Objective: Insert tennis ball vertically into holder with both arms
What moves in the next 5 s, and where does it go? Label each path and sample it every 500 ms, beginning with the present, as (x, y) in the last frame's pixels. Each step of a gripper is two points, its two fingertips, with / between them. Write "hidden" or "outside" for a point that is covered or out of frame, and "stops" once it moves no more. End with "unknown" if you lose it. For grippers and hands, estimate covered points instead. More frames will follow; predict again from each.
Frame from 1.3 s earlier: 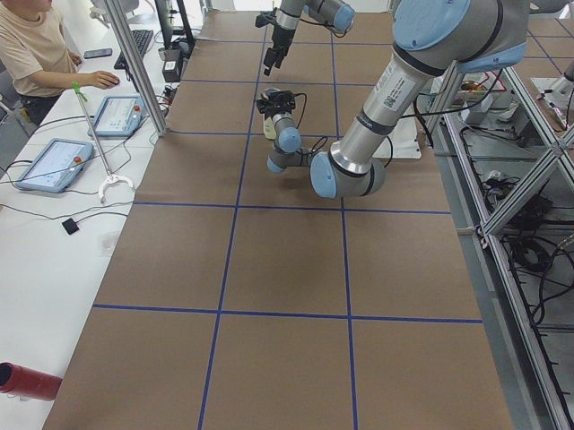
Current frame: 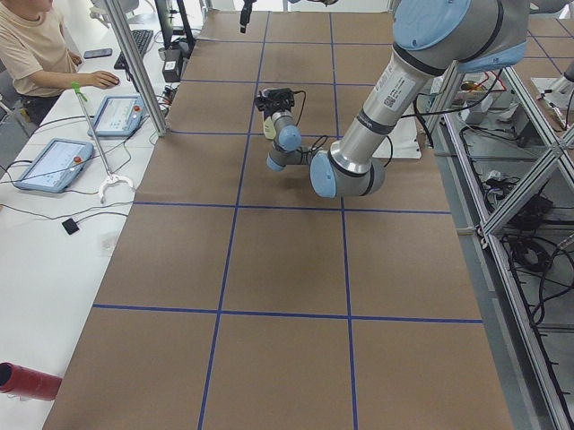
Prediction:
robot's left gripper: (261, 93)/(281, 90) (260, 89)/(281, 86) (256, 80)/(277, 77) (231, 84)/(253, 81) (196, 103)/(220, 98) (165, 121)/(191, 116) (145, 148)/(172, 139) (109, 164)/(139, 153) (90, 211)/(122, 201) (104, 263)/(130, 242) (151, 305)/(169, 277)
robot's right gripper: (244, 35)/(248, 25) (243, 24)/(244, 15) (245, 25)/(244, 17) (256, 21)/(255, 13) (265, 19)/(265, 11) (267, 19)/(267, 11) stops

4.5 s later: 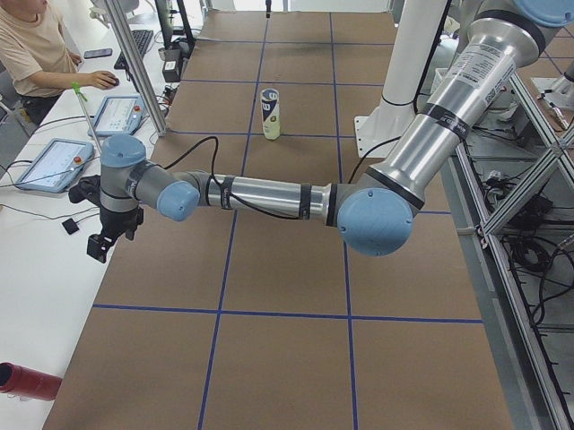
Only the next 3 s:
robot's left gripper: (102, 259)/(129, 239) (147, 302)/(165, 274) (171, 313)/(186, 284) (178, 314)/(194, 286) (201, 324)/(214, 294) (222, 315)/(232, 285) (226, 313)/(236, 283)

